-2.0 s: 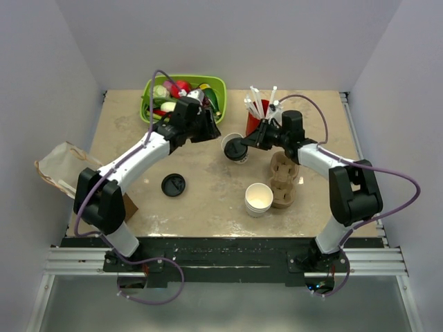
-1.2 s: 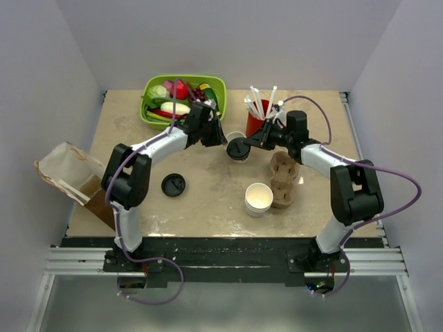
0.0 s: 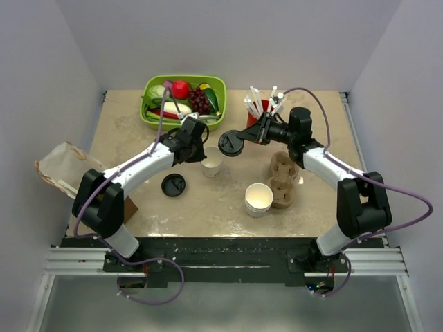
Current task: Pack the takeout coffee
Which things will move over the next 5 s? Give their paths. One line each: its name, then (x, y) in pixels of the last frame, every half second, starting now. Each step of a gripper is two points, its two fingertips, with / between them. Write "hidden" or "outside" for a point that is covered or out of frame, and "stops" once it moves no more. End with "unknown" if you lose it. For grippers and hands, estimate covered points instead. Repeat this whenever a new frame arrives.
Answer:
black cup lid: (230, 143) (223, 154) (211, 158) (212, 159) (212, 158) (215, 155) (215, 158) (215, 159) stops
robot's left gripper: (200, 157)/(201, 157) (193, 162)/(206, 160) (168, 158)/(189, 150) (186, 160)/(205, 153) (185, 160)/(205, 153) (193, 159)/(212, 154) (194, 160)/(212, 154) (194, 162)/(212, 155) (198, 161)/(212, 156) stops
robot's right gripper: (237, 135)/(239, 136) (229, 145)/(230, 146) (216, 148)/(218, 149) (216, 151)/(217, 152) (216, 148)/(217, 148) (220, 146)/(221, 146) (220, 149)/(222, 150) (221, 151)/(226, 152) (221, 151)/(226, 152) (218, 153)/(223, 154) (216, 153)/(221, 154)

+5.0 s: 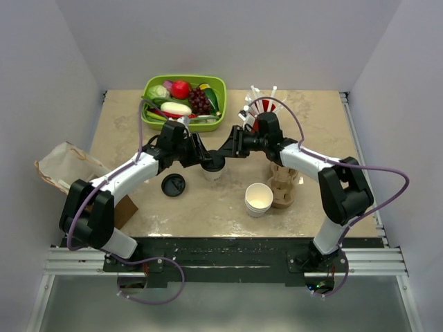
robot's left gripper: (201, 161)/(211, 157) (198, 160)/(210, 155) (196, 166)/(210, 161) (200, 166)/(209, 162) (199, 166)/(206, 163) (197, 165)/(204, 162) (198, 164)/(204, 162) (199, 162)/(205, 159) (193, 163)/(206, 158) (183, 141)/(204, 136) (163, 153)/(186, 145)
robot's right gripper: (216, 154)/(221, 155) (219, 148)/(227, 148) (215, 159)/(225, 158) (215, 161)/(222, 160) (214, 161)/(221, 158) (213, 158)/(221, 157) (214, 156)/(221, 155) (215, 154)/(222, 152) (218, 151)/(229, 150) (219, 122)/(238, 119) (278, 112)/(303, 118)

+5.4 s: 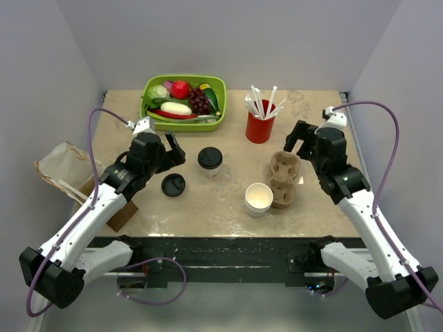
cardboard cup carrier: (283, 179) (283, 179) (283, 179) (282, 179) (284, 178) (281, 175) (278, 176) (274, 176) (269, 175) stops
cardboard cup carrier: (283, 181) (283, 181) (283, 181) (282, 181) (284, 180) (281, 178) (277, 178) (273, 177) (269, 176) stops
robot's left gripper: (160, 161)/(183, 153) (160, 164)/(183, 156) (160, 165)/(184, 158) (160, 166)/(183, 159) (159, 165)/(183, 158) (159, 165)/(183, 158) (164, 164)/(187, 157) (194, 154)/(214, 149) (199, 148)/(219, 144) (200, 148)/(220, 145) (205, 148)/(224, 147)
robot's right gripper: (288, 137)/(313, 143) (275, 159)/(294, 162) (268, 166)/(278, 166) (269, 163)/(276, 164) (272, 162)/(276, 163) (276, 156)/(276, 156) (273, 158)/(274, 158) (269, 159)/(269, 159) (268, 153)/(268, 153) (269, 151)/(270, 151) (255, 165)/(257, 164)

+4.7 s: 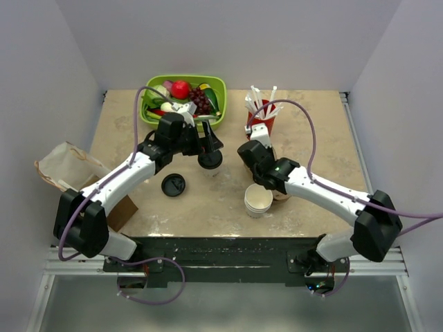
cardboard cup carrier: (271, 173) (269, 175) (266, 178) (265, 179) (266, 179) (267, 175) (268, 176) (269, 176) (270, 169) (268, 155) (241, 153)
robot's left gripper: (203, 147)/(222, 145) (205, 148)/(224, 147) (201, 150)/(221, 149) (196, 152)/(217, 152) (193, 152)/(214, 151) (193, 152)/(214, 151) (192, 152)/(214, 150) (192, 152)/(214, 151) (192, 151)/(213, 150) (191, 150)/(212, 149) (171, 148)/(195, 144)
robot's right gripper: (264, 159)/(264, 159) (247, 166)/(262, 163) (261, 160)/(278, 159) (259, 172)/(272, 170) (262, 174)/(267, 173) (268, 169)/(270, 169) (268, 167)/(274, 166) (267, 170)/(272, 169) (270, 170)/(270, 170) (276, 151)/(276, 151) (246, 145)/(246, 145)

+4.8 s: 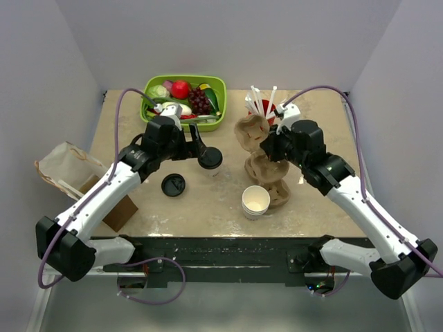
cardboard cup carrier: (262, 148) (216, 172) (199, 198) (202, 206) stops
brown paper bag: (87, 186) (87, 186) (87, 186) (87, 186) (87, 186) (91, 184) (107, 175) (130, 158) (145, 151) (147, 147) (146, 147)
robot's left gripper: (182, 150)/(205, 147) (134, 146)/(160, 135) (107, 166)/(132, 147) (100, 171)/(125, 152) (88, 174)/(112, 155) (108, 169)/(127, 157) (122, 161)/(122, 161) (147, 147)/(147, 147) (168, 146)/(170, 146) (139, 129)/(163, 121) (82, 116)/(108, 100)
robot's right gripper: (261, 144)/(262, 144) (210, 168)/(211, 168) (199, 200)/(199, 199) (196, 201)/(206, 193) (214, 158)/(236, 148) (267, 163)/(288, 165) (264, 162)/(283, 165) (265, 157)/(285, 159) (264, 153)/(285, 154) (248, 155)/(268, 149) (206, 195)/(217, 174)

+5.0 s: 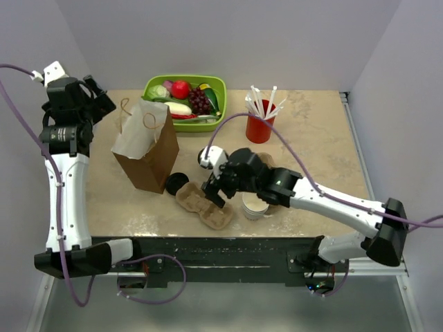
cardboard cup carrier: (204, 205) (204, 205) (205, 206) (207, 206) (206, 206) (203, 204) (195, 198) (165, 169) (147, 160) (147, 156) (149, 156)
brown paper bag: (146, 147) (146, 147) (139, 148) (121, 158) (121, 162) (122, 163) (124, 163) (128, 164) (129, 164) (132, 164) (136, 163)
robot's left gripper: (82, 117)/(108, 101) (109, 127)/(129, 116) (120, 124)/(120, 124) (103, 133)/(103, 133) (112, 138)/(112, 138) (116, 137)/(116, 137) (119, 137)/(119, 137) (125, 140)/(125, 140) (128, 140)/(128, 140) (132, 139)/(132, 139) (137, 138)/(137, 138)
robot's right gripper: (206, 195)/(217, 174) (195, 202)/(208, 186) (204, 221)/(211, 203) (209, 214)/(204, 194) (214, 213)/(206, 198) (209, 212)/(204, 204) (201, 201)/(199, 195) (171, 171)/(172, 163) (148, 153)/(151, 146) (152, 153)/(155, 148) (155, 152)/(159, 147)

